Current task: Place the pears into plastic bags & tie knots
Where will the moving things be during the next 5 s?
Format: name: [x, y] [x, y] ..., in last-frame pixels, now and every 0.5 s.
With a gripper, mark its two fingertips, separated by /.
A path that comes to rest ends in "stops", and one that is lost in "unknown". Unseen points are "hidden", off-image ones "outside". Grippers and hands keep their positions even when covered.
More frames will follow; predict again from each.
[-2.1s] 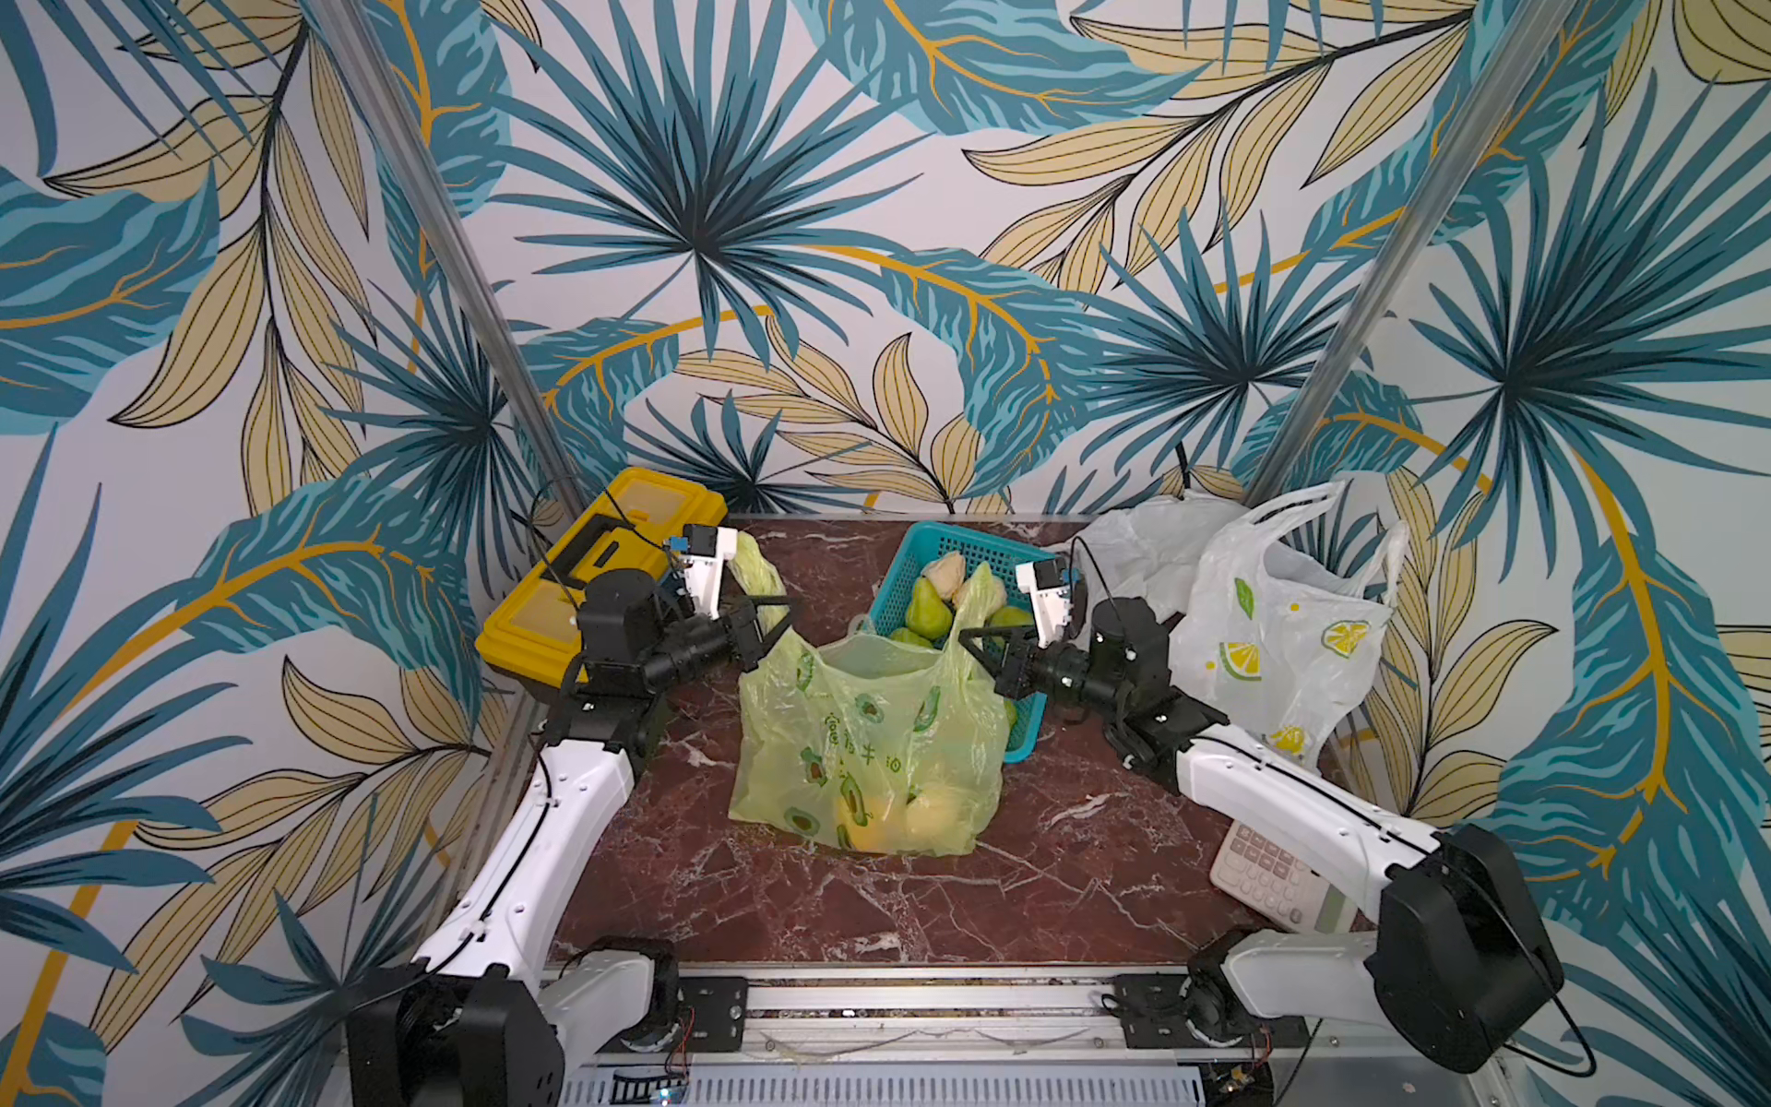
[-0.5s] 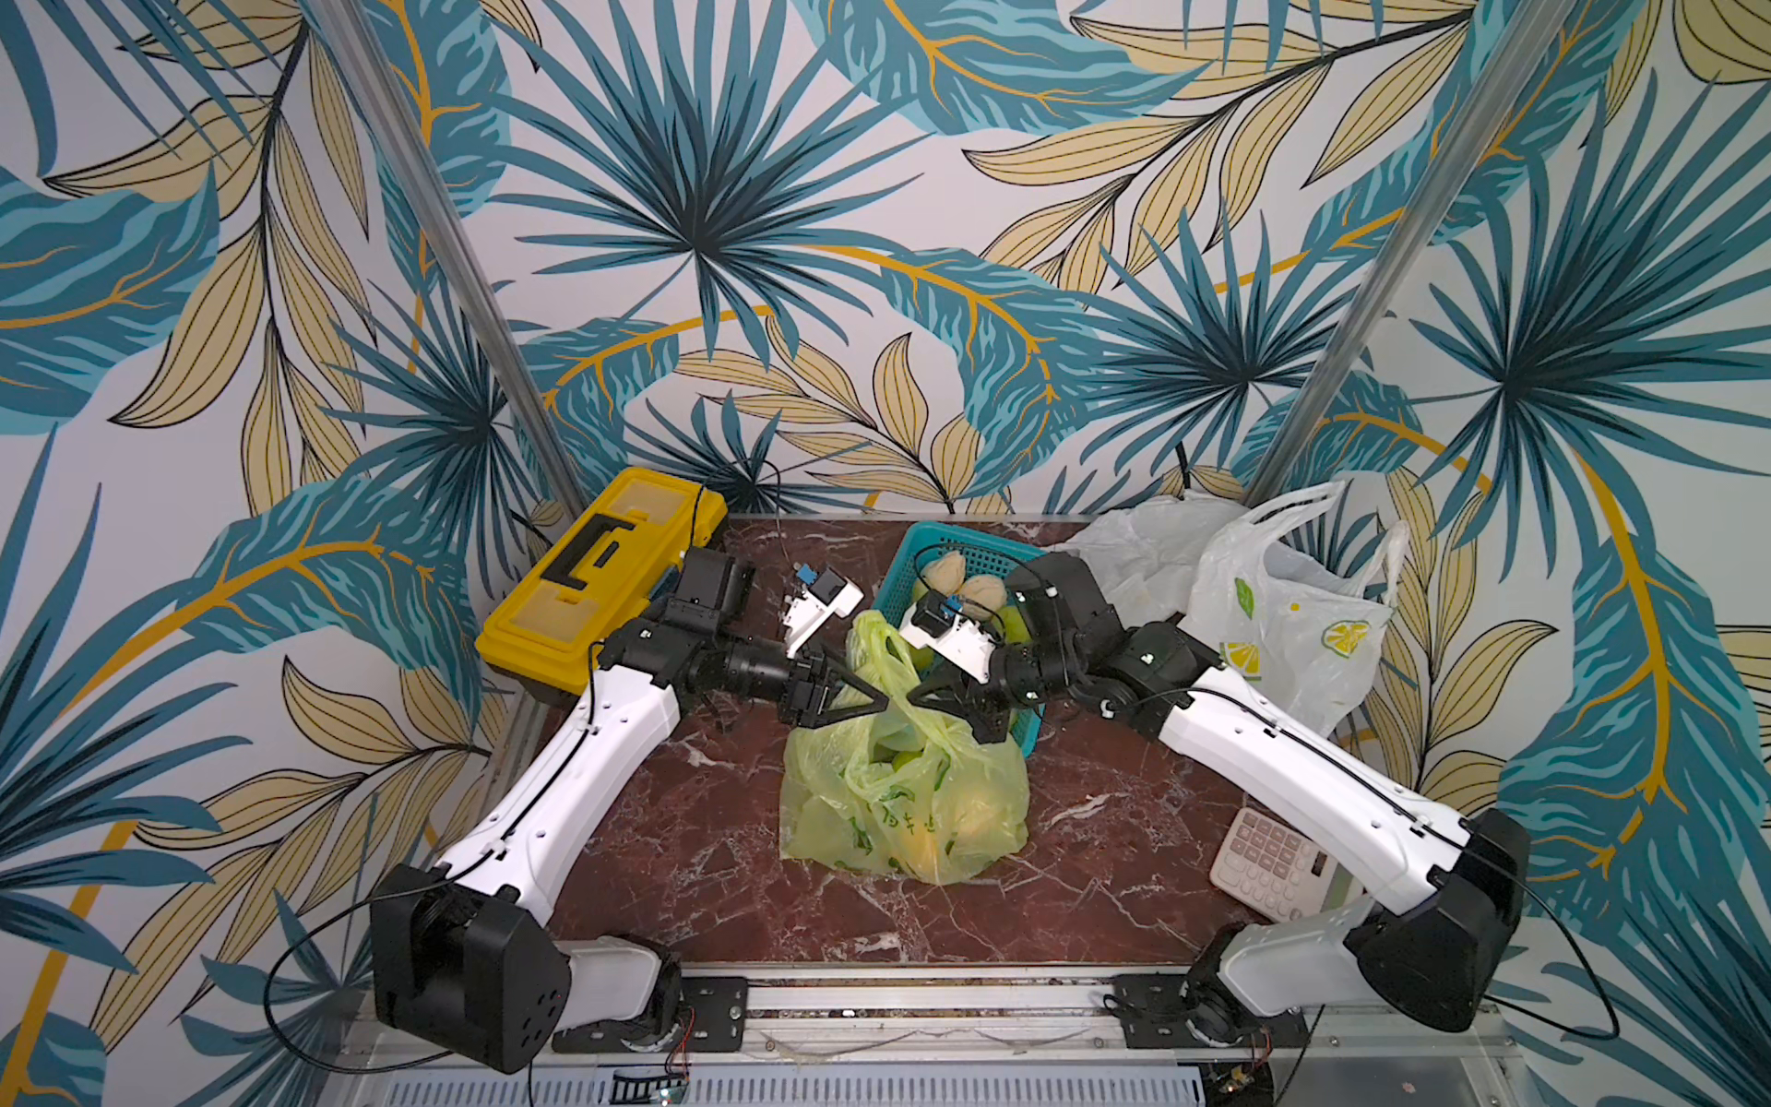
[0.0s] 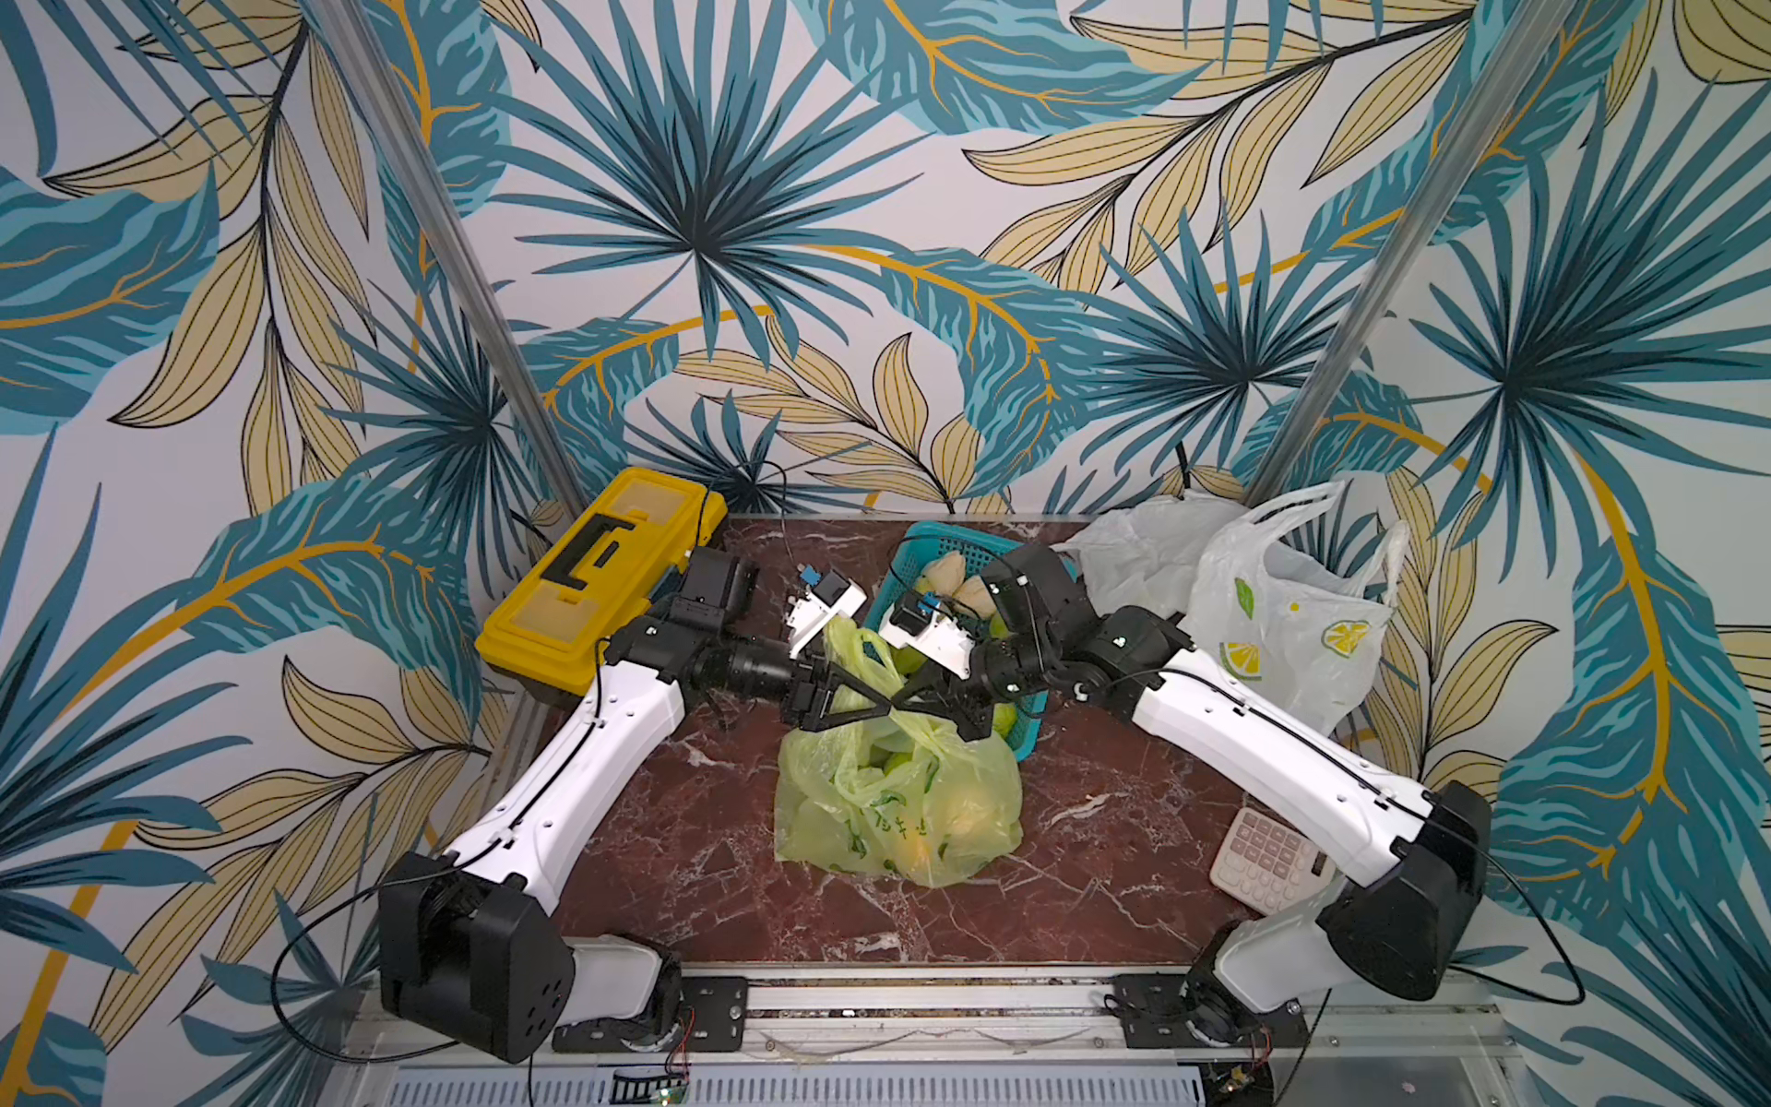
robot's left gripper: [881, 685]/[890, 707] [860, 687]/[876, 715] [865, 680]/[868, 683] [890, 688]/[896, 699] [900, 671]/[905, 696] [903, 680]/[904, 682] [902, 679]/[903, 681] [897, 674]/[901, 683] [896, 670]/[897, 672] [878, 674]/[886, 683] [884, 675]/[898, 700]
robot's right gripper: [894, 704]/[894, 703] [918, 685]/[918, 684] [930, 669]/[931, 669] [901, 698]/[901, 697] [905, 713]/[906, 712] [928, 683]/[948, 661] [905, 610]/[920, 607] [913, 611]/[914, 611] [903, 726]/[903, 725] [876, 730]/[876, 730] [882, 736]/[883, 736]

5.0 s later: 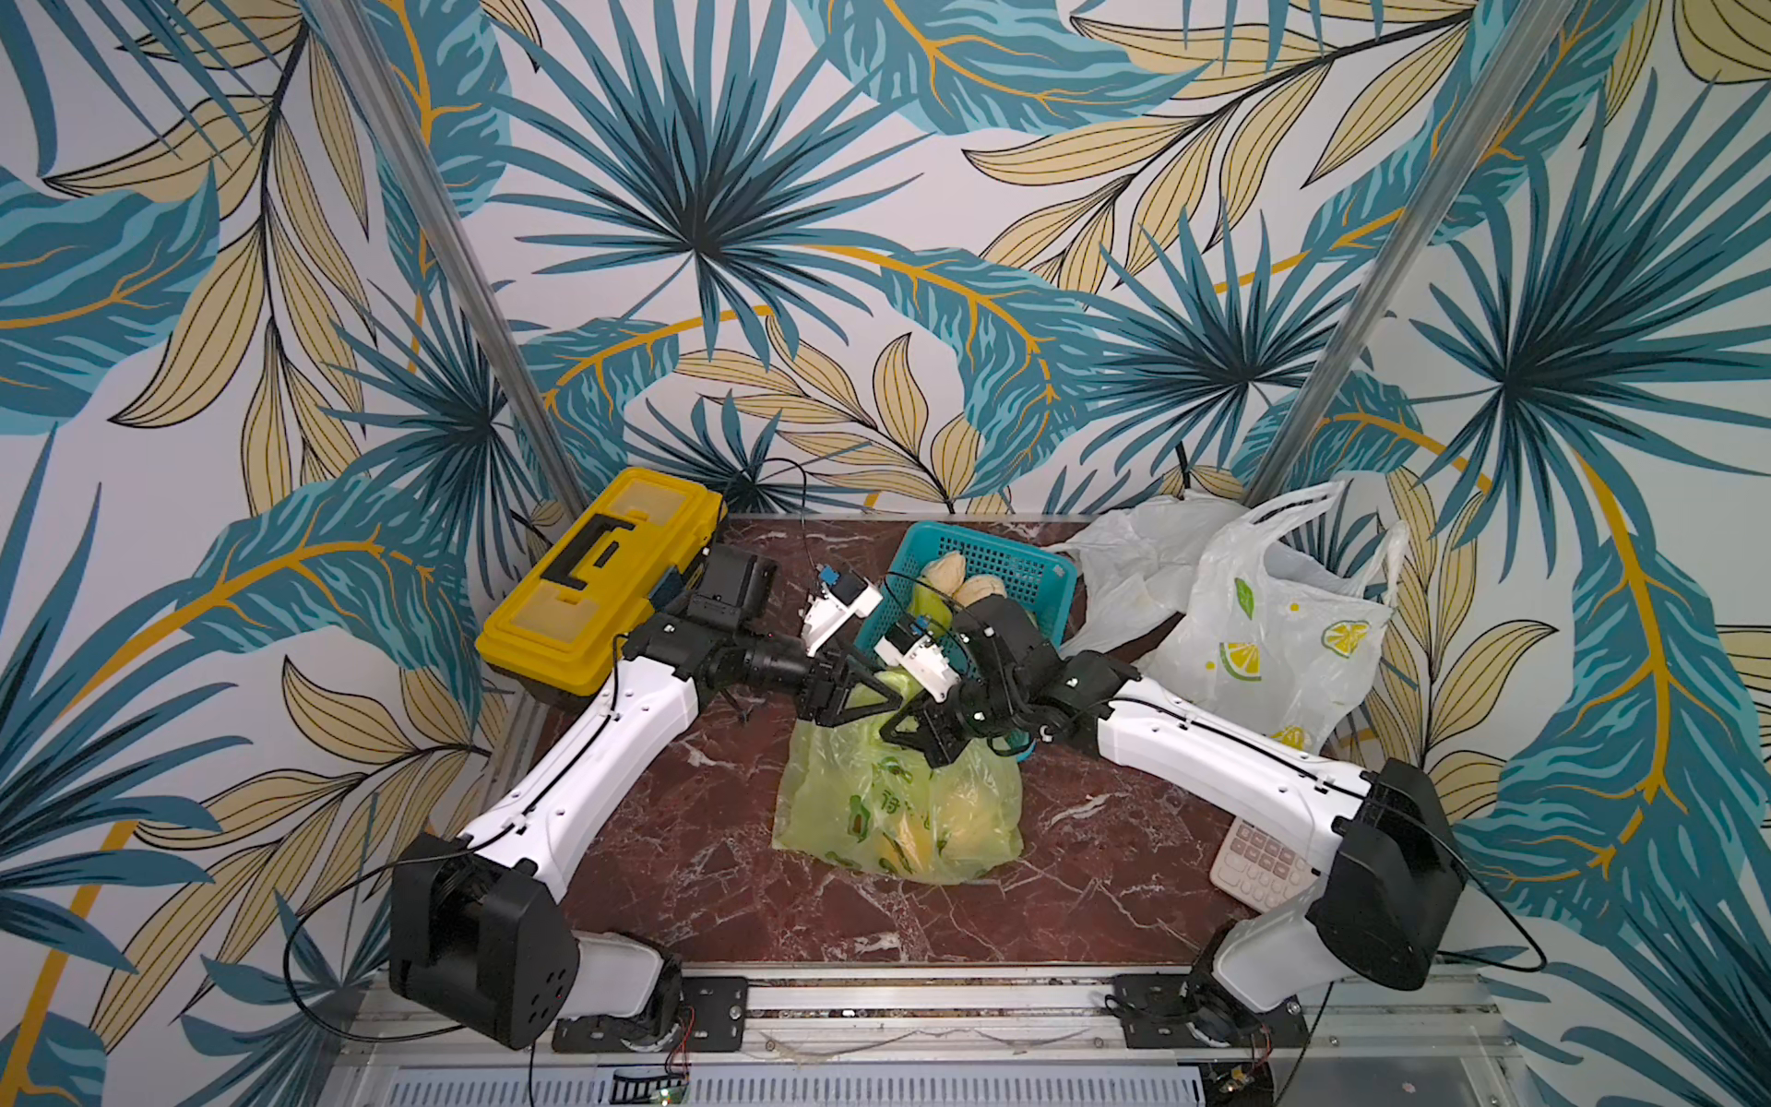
green plastic bag with fruit: [896, 783] [898, 785] [897, 785] [885, 780] [873, 776] [857, 768] [823, 750] [802, 736] stops
robot's left gripper: [884, 675]/[898, 700] [882, 682]/[897, 705] [893, 680]/[894, 681] [894, 674]/[895, 674] [885, 674]/[893, 687] [882, 705]/[891, 729] [779, 627]/[814, 655] [814, 706]/[831, 713] [785, 683]/[820, 692] [771, 616]/[800, 625] [803, 642]/[826, 649]
robot's right gripper: [882, 736]/[883, 736] [882, 739]/[882, 739] [883, 743]/[889, 738] [893, 714]/[929, 679] [900, 703]/[900, 703] [848, 642]/[849, 642] [832, 646]/[832, 646] [825, 633]/[826, 632] stops

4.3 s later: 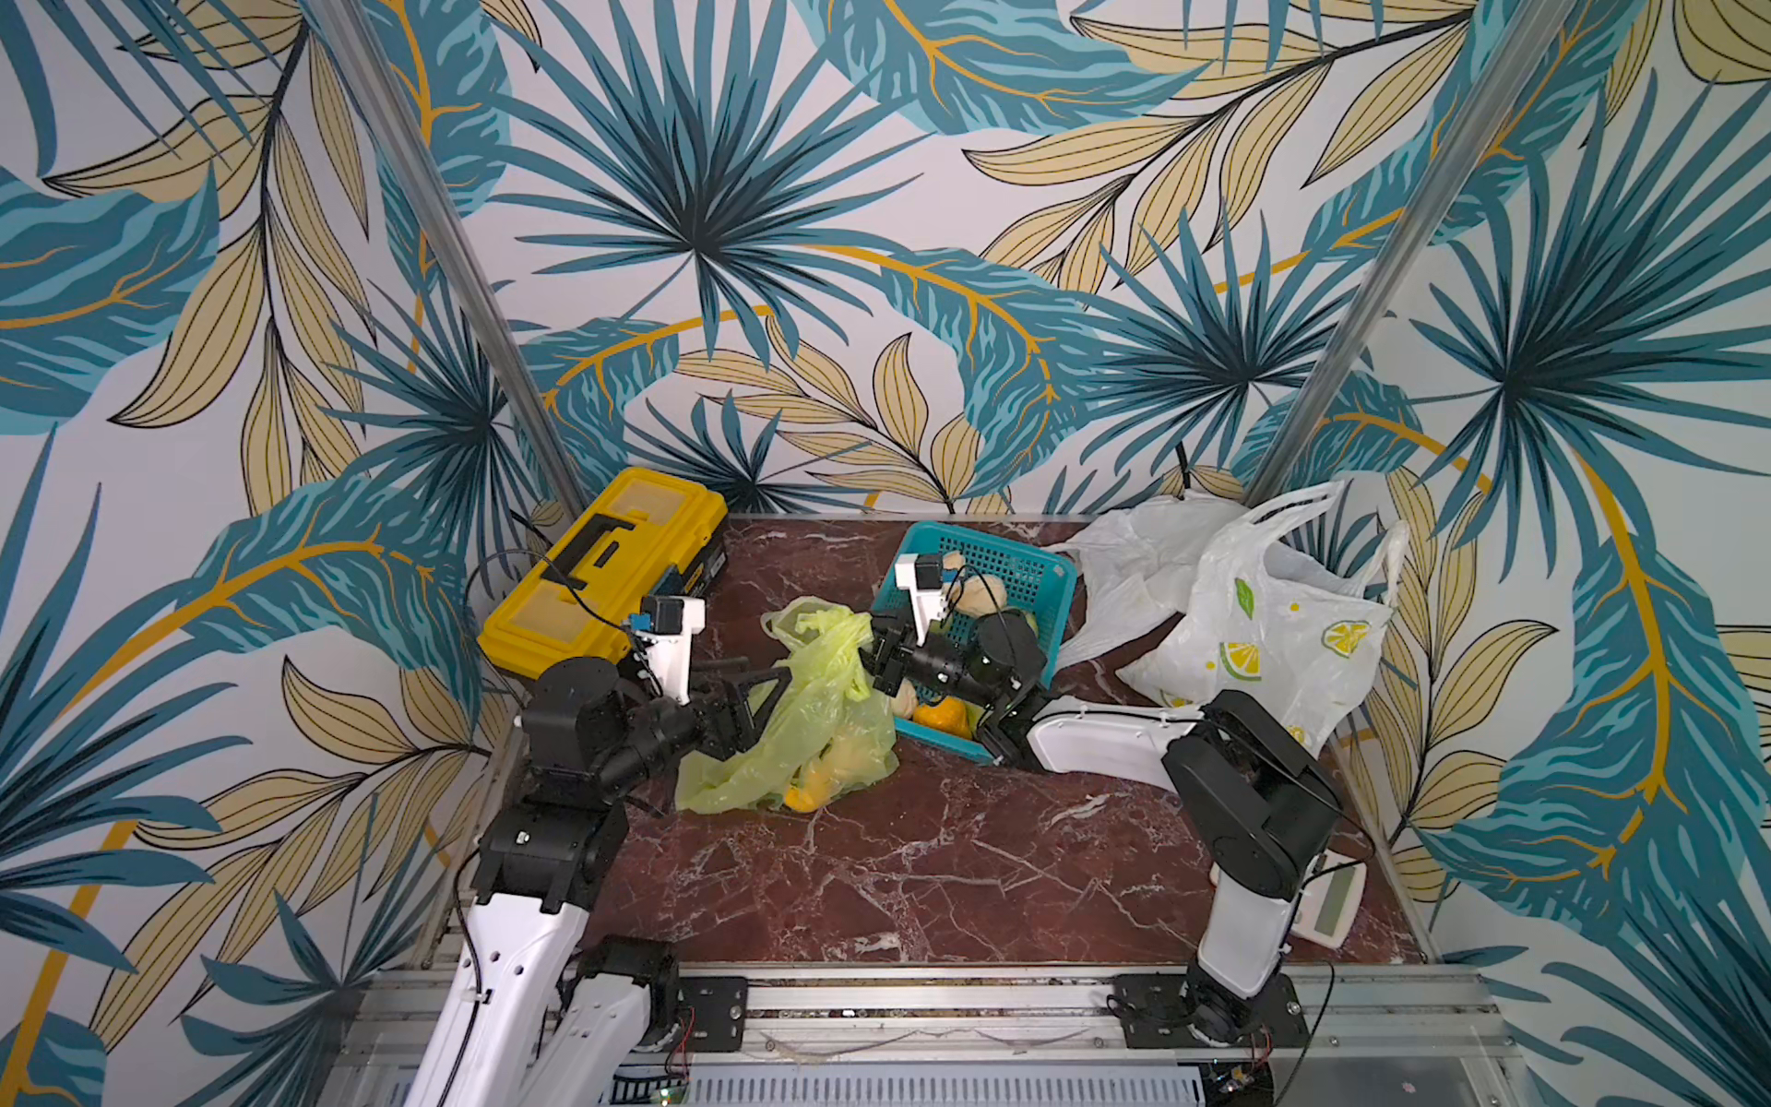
robot's left gripper: [749, 663]/[788, 672] [796, 642]/[823, 647] [809, 632]/[823, 637] [815, 637]/[819, 639] [804, 648]/[811, 651] [810, 648]/[811, 649] [791, 637]/[792, 637] [790, 636]/[791, 636] [790, 636]/[790, 636] [760, 639]/[761, 639] [732, 687]/[732, 687]
robot's right gripper: [827, 620]/[828, 618] [825, 632]/[826, 631] [824, 637]/[824, 636] [824, 638]/[824, 637] [824, 639]/[824, 638] [824, 639]/[824, 639] [879, 652]/[892, 649] [843, 682]/[862, 684] [819, 696]/[819, 696] [903, 690]/[904, 690] [927, 737]/[927, 737]

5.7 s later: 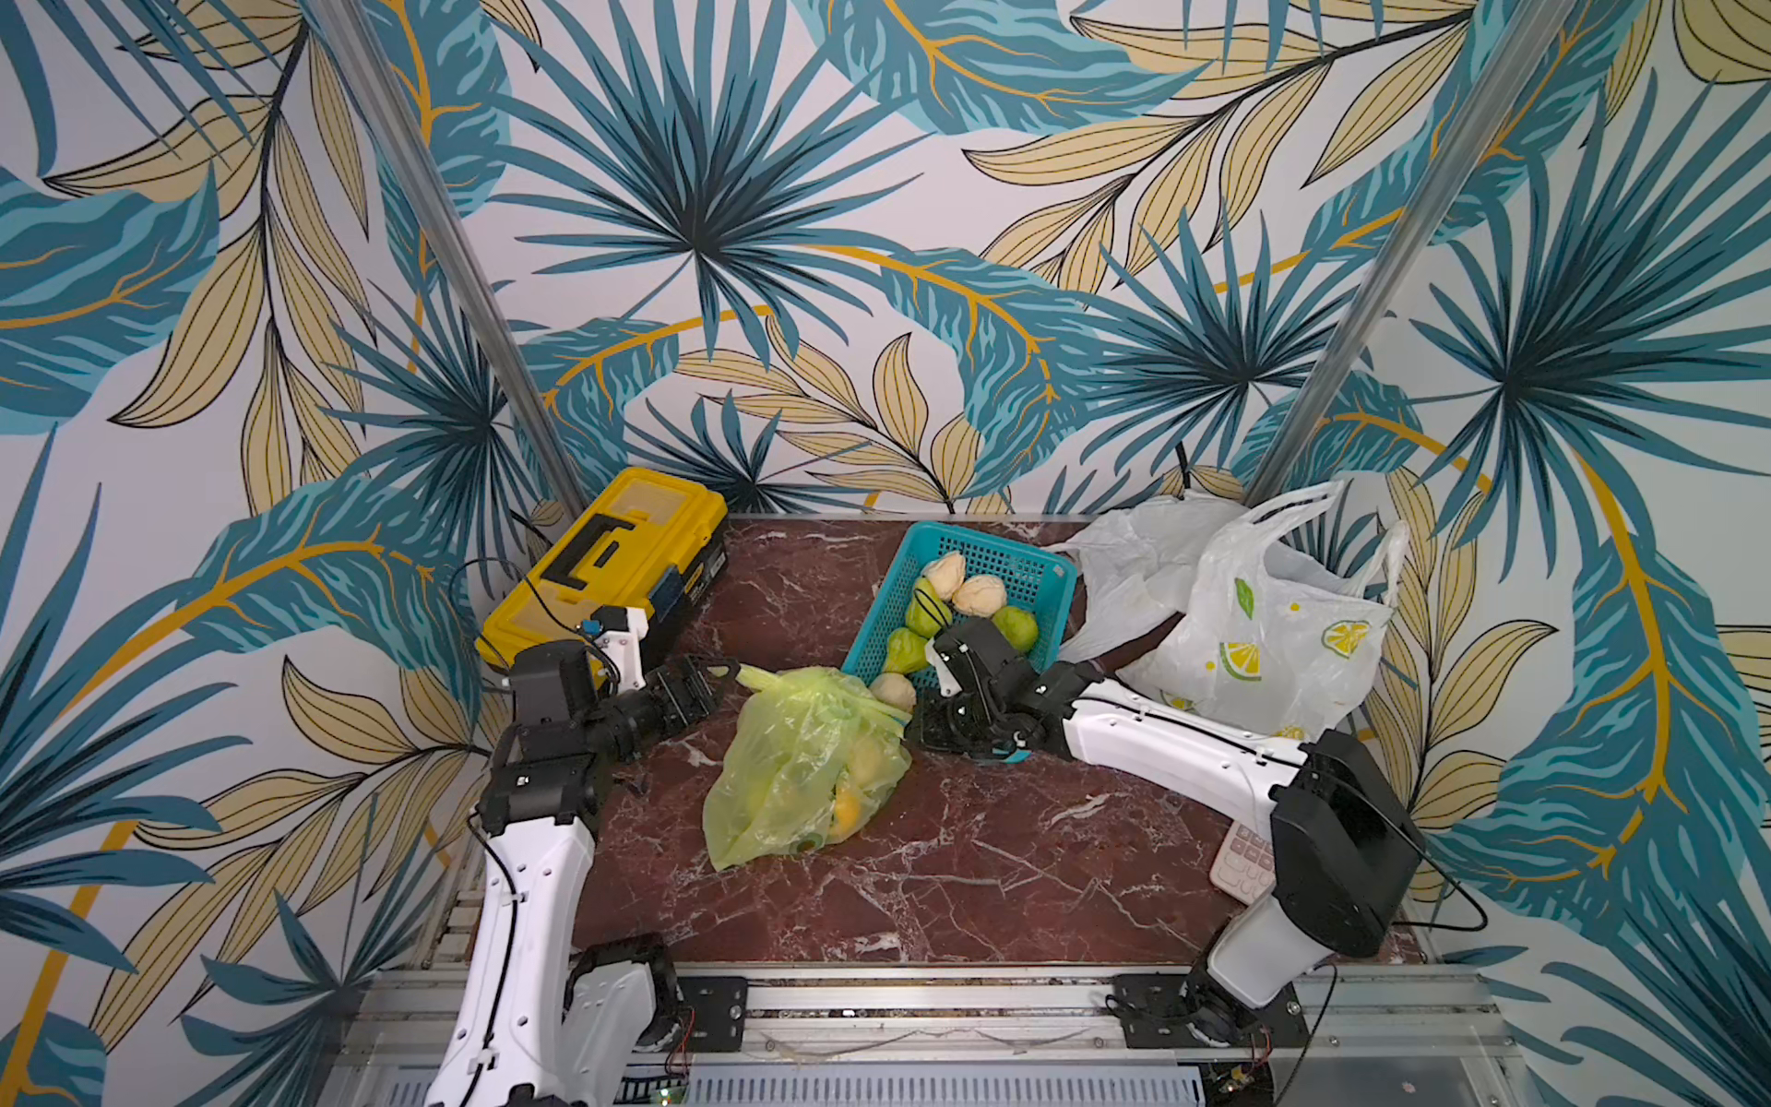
green plastic bag with fruit: [805, 761] [804, 761] [805, 764] [807, 767] [775, 770] [700, 785] [625, 800] stops
robot's left gripper: [699, 686]/[737, 665] [732, 662]/[756, 648] [725, 666]/[726, 666] [724, 667]/[724, 667] [661, 639]/[698, 622] [663, 618]/[706, 603] [652, 582]/[697, 570] [812, 603]/[857, 605] [840, 611]/[884, 614] stops
robot's right gripper: [907, 734]/[907, 734] [901, 733]/[902, 734] [921, 726]/[921, 726] [926, 722]/[926, 722] [899, 723]/[938, 713] [738, 783]/[780, 766] [661, 755]/[702, 741] [1077, 581]/[1144, 589] [1187, 630]/[1239, 647] [1177, 617]/[1235, 642] [1194, 637]/[1199, 639]

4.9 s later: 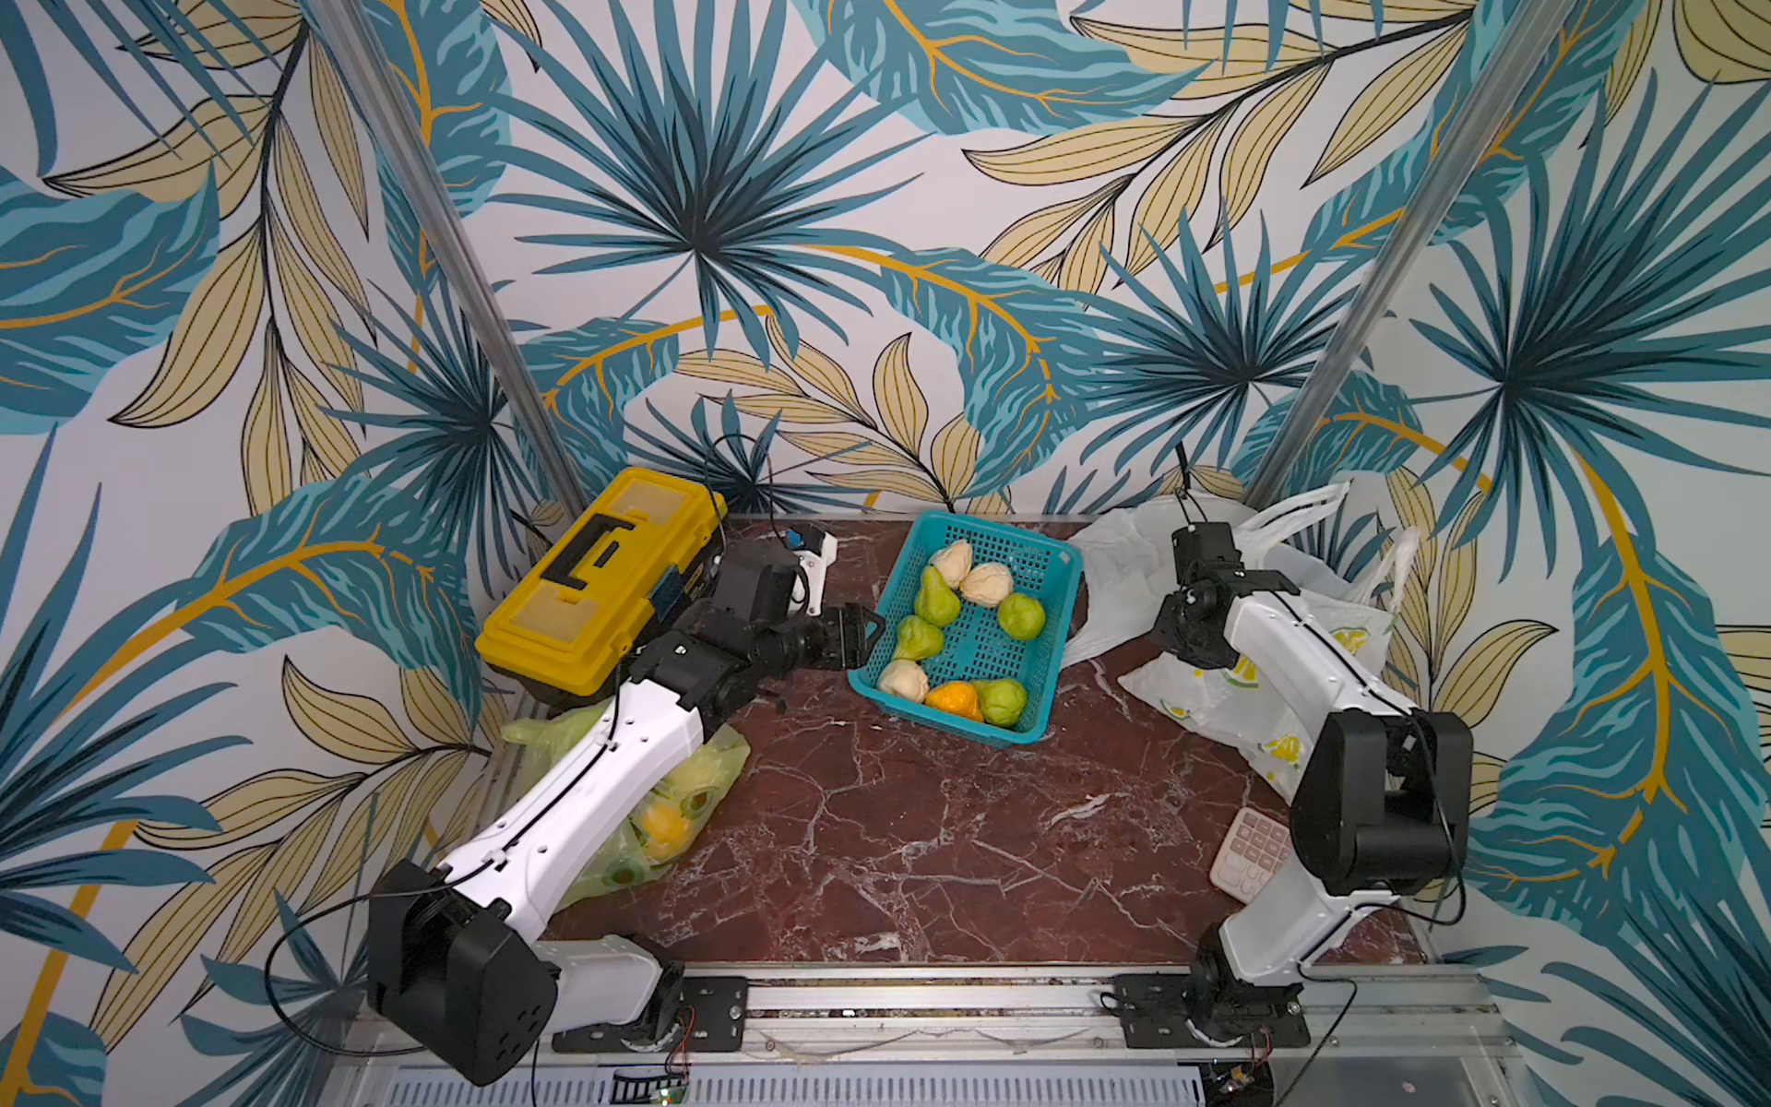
white lemon-print plastic bag: [1273, 650] [1179, 609] [952, 678] [931, 678] [907, 689] [867, 694] [849, 706] [819, 703] [815, 695] [827, 699] [834, 708]
robot's left gripper: [841, 624]/[885, 625] [841, 620]/[886, 622] [826, 624]/[874, 612] [849, 631]/[857, 630] [844, 635]/[852, 640] [723, 585]/[781, 589] [721, 604]/[796, 608] [748, 580]/[750, 580] [751, 562]/[753, 562] [781, 584]/[781, 585] [790, 597]/[792, 597]
robot's right gripper: [1182, 643]/[1199, 649] [1126, 595]/[1127, 595] [878, 725]/[883, 725] [852, 709]/[893, 706] [971, 611]/[1028, 623] [924, 630]/[925, 630] [891, 634]/[891, 634] [907, 632]/[931, 648] [972, 594]/[1015, 611] [924, 590]/[966, 604] [951, 591]/[975, 599]

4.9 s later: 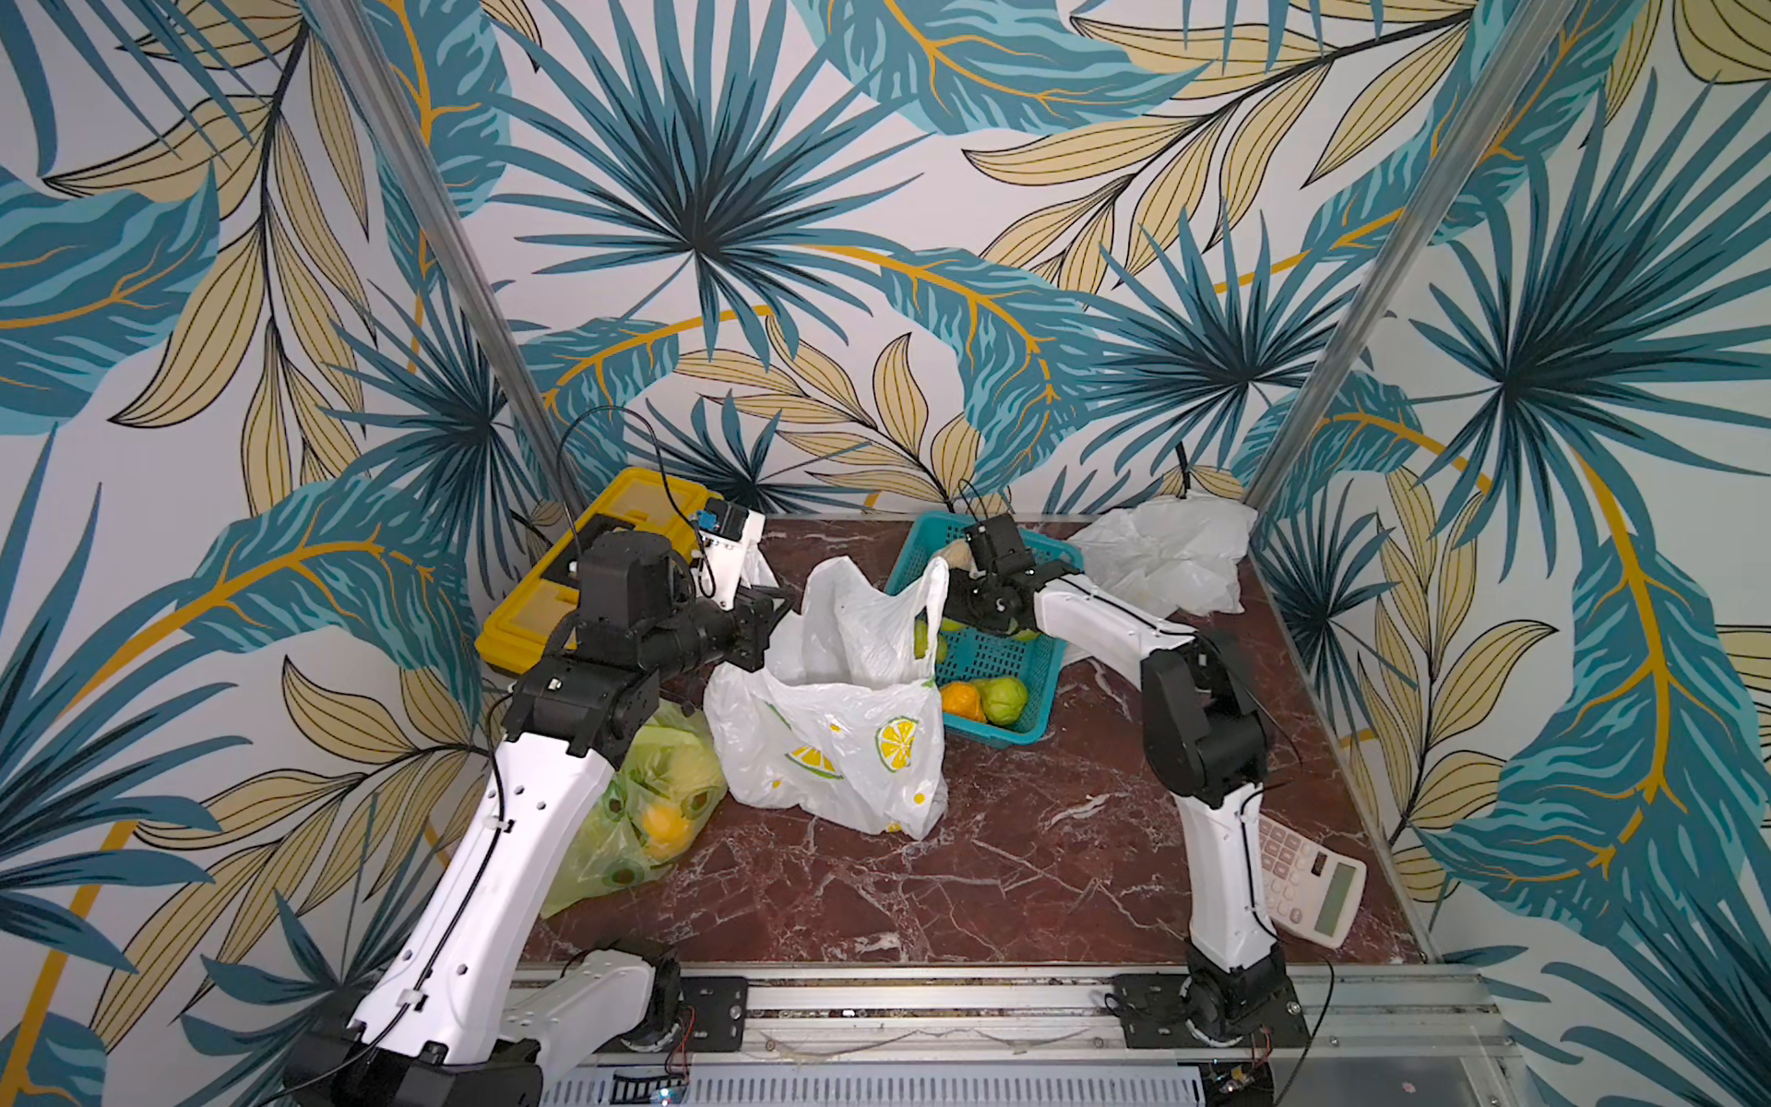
teal plastic basket: [966, 628] [966, 628] [966, 628] [966, 628] [966, 628] [993, 635] [1028, 643] [1048, 648] stops
green pear: [916, 639] [920, 639] [922, 640] [923, 642] [924, 644] [948, 659] [978, 676] [978, 672] [933, 635] [896, 606] hidden
plain white plastic bag: [1157, 567] [1157, 567] [1157, 567] [1157, 567] [1157, 567] [1164, 557] [1173, 545] stops
robot's left gripper: [792, 596]/[793, 596] [790, 586]/[791, 586] [797, 589]/[799, 589] [770, 614]/[770, 614] [716, 630]/[717, 630] [715, 581]/[716, 581] [781, 598]/[782, 598] [803, 602]/[804, 602] [800, 605]/[801, 605] [815, 583]/[816, 583] [791, 587]/[792, 587]
robot's right gripper: [939, 600]/[961, 607] [1002, 567]/[1025, 576] [828, 639]/[856, 640] [840, 671]/[892, 661] [1004, 585]/[1048, 601] [1023, 662]/[1071, 671] [1006, 657]/[1061, 665] [980, 668]/[1025, 674] [1021, 616]/[1053, 622] [859, 621]/[894, 620] [849, 653]/[905, 641]

